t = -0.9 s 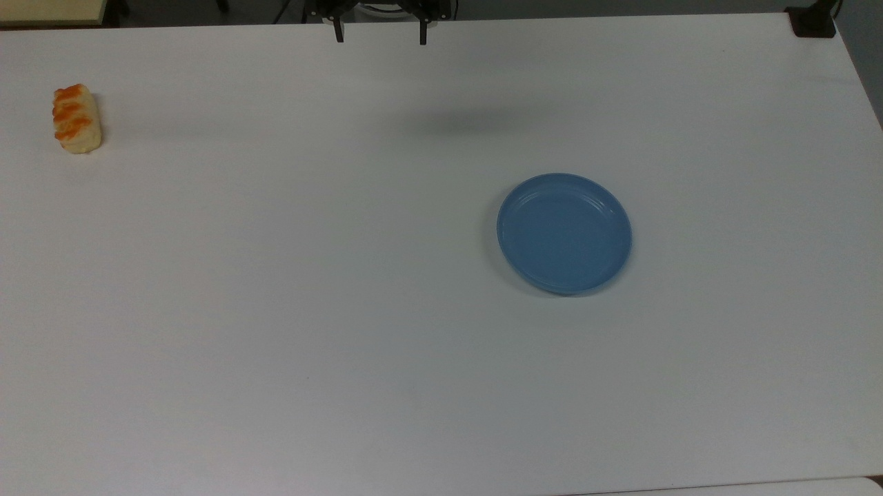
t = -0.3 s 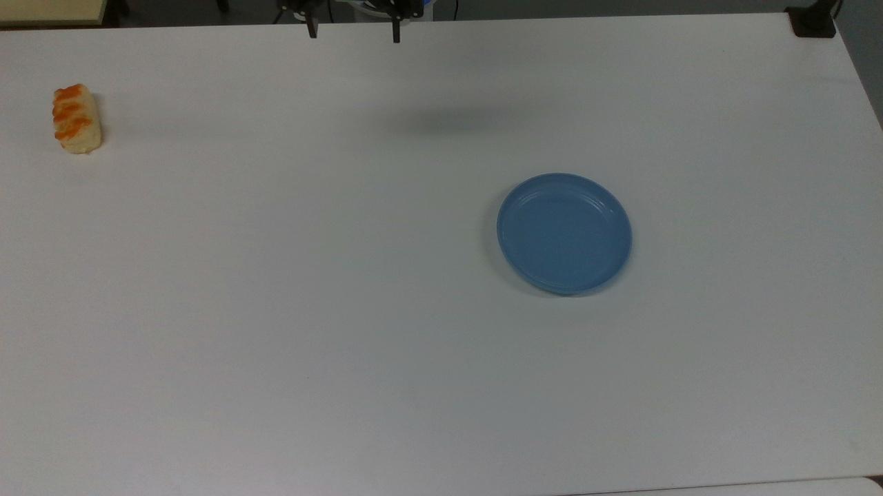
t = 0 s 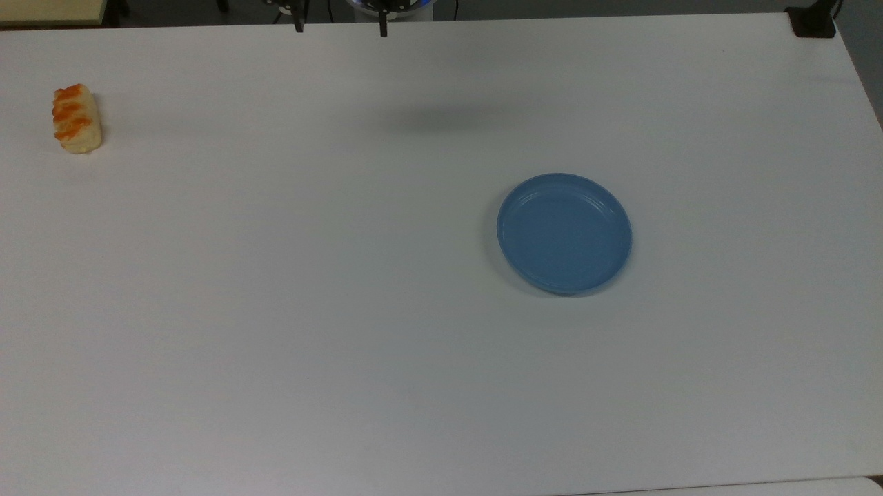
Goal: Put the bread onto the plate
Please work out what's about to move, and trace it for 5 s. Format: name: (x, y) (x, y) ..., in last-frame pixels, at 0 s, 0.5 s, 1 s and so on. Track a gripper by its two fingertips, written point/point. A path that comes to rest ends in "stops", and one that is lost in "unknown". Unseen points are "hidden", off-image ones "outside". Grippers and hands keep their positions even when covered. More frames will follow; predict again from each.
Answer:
toasted bread: (77, 118) (77, 118) (77, 118) (77, 118) (77, 120) (90, 116) (268, 144) (419, 173) (519, 203) (543, 232) (555, 233)
black robot gripper: (299, 32)/(384, 36) (148, 38)/(229, 35) (59, 80)/(132, 83) (46, 96)/(113, 97) (48, 112)/(97, 114) (72, 108)/(103, 110) (251, 130)/(281, 133) (404, 157)/(435, 160) (505, 188)/(535, 192) (525, 219)/(561, 222) (506, 192)/(566, 199)

